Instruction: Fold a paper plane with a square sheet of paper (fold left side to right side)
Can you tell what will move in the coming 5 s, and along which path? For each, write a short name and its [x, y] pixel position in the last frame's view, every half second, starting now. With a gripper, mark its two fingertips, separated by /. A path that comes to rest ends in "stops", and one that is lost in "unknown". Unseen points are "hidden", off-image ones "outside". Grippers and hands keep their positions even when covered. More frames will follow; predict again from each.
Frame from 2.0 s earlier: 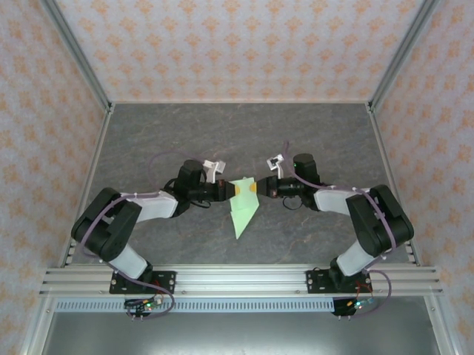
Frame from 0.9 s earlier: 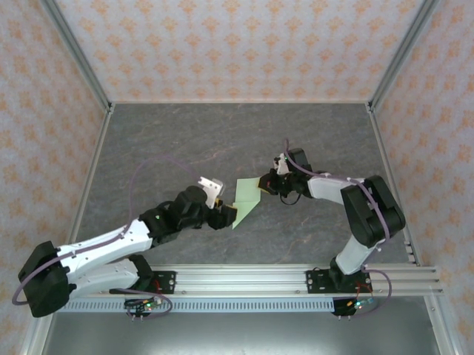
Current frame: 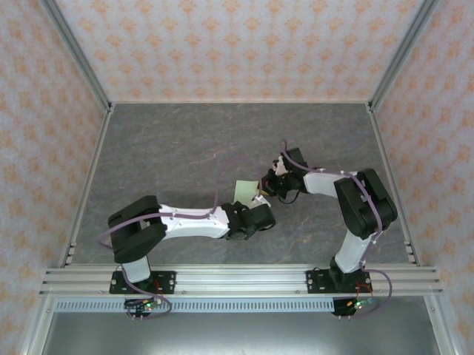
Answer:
robot's left gripper: [239, 210]/[250, 222] [242, 211]/[251, 222] [237, 209]/[244, 218] [236, 212]/[239, 215] [238, 213]/[242, 217] [239, 214]/[242, 217] [242, 214]/[243, 216] [245, 213]/[246, 213] [248, 213]/[249, 213] [249, 213]/[250, 214] [250, 215]/[259, 221]
robot's right gripper: [257, 189]/[257, 189] [257, 190]/[257, 191] [257, 192]/[258, 193] [257, 192]/[258, 193] [257, 192]/[257, 192] [257, 192]/[257, 192] [259, 179]/[263, 182] [282, 173]/[291, 178] [273, 180]/[282, 187] [260, 183]/[264, 187] [260, 185]/[260, 185]

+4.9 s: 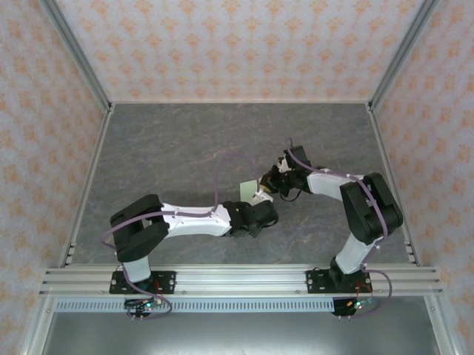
robot's left gripper: [248, 213]/[256, 218] [245, 215]/[254, 221] [242, 219]/[250, 224] [244, 220]/[248, 223] [246, 223]/[248, 224] [247, 226]/[250, 228] [247, 229]/[250, 230] [247, 228]/[250, 230] [251, 219]/[258, 222] [250, 217]/[258, 222] [251, 217]/[254, 219]

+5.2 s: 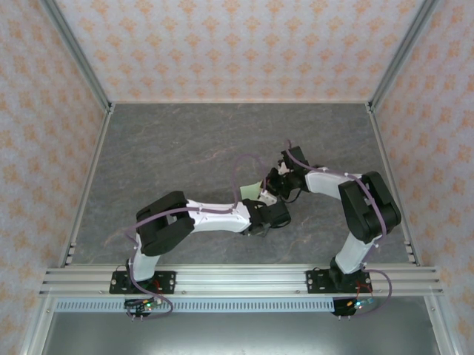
robot's left gripper: [254, 218]/[255, 218] [250, 216]/[251, 217] [250, 218]/[250, 218] [254, 212]/[254, 212] [250, 213]/[251, 213] [251, 214]/[253, 213] [249, 212]/[254, 210] [236, 200]/[244, 196] [241, 201]/[247, 198] [245, 197]/[250, 195] [246, 194]/[246, 194]
robot's right gripper: [261, 188]/[262, 189] [277, 160]/[285, 166] [267, 185]/[277, 192] [256, 187]/[265, 193] [253, 192]/[261, 197] stops

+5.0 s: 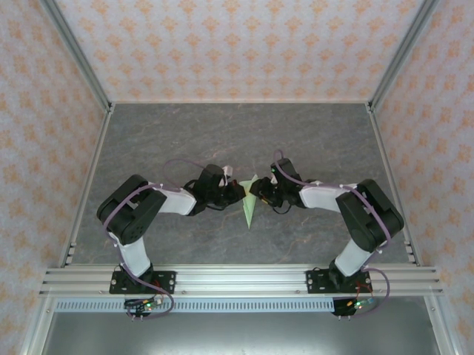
robot's right gripper: [252, 191]/[260, 197] [247, 168]/[260, 178] [244, 169]/[258, 181] [242, 171]/[258, 183] [241, 172]/[257, 183] [240, 172]/[257, 183] [248, 167]/[258, 173] [248, 184]/[250, 185] [249, 186]/[251, 187] [251, 188]/[253, 190] [249, 190]/[251, 191]

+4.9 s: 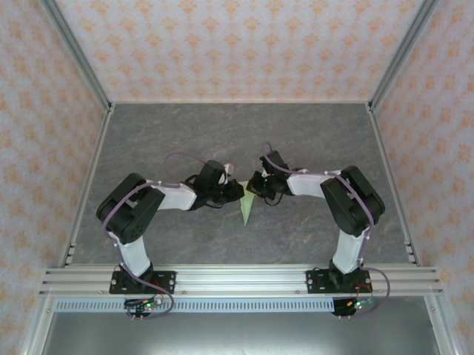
robot's left gripper: [243, 193]/[244, 193] [236, 198]/[243, 197] [249, 211]/[255, 210] [249, 214]/[254, 213] [248, 217]/[252, 216] [247, 219]/[248, 219] stops
robot's right gripper: [249, 189]/[251, 190] [249, 190]/[251, 191] [249, 190]/[251, 191] [249, 190]/[251, 191] [250, 190]/[250, 190] [255, 193]/[255, 193] [254, 199]/[255, 200] [253, 198]/[253, 198] [249, 203]/[249, 203] [250, 200]/[251, 201] [250, 198]/[250, 198]

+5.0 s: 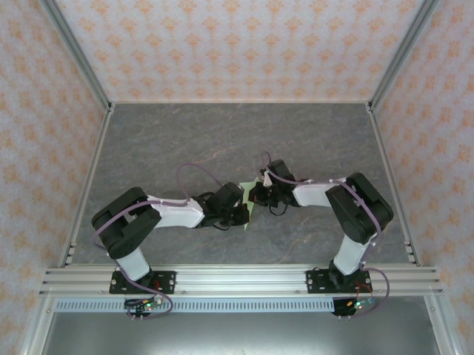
robot's left gripper: [247, 219]/[247, 219] [247, 218]/[247, 218] [247, 218]/[247, 218] [247, 218]/[247, 218] [244, 219]/[245, 219] [249, 207]/[250, 207] [256, 207]/[257, 207] [253, 212]/[254, 212] [249, 218]/[250, 218] [247, 221]/[248, 221] [243, 226]/[244, 226]
robot's right gripper: [250, 198]/[250, 198] [254, 187]/[255, 187] [260, 180]/[260, 180] [265, 175]/[266, 175] [255, 192]/[255, 193] stops

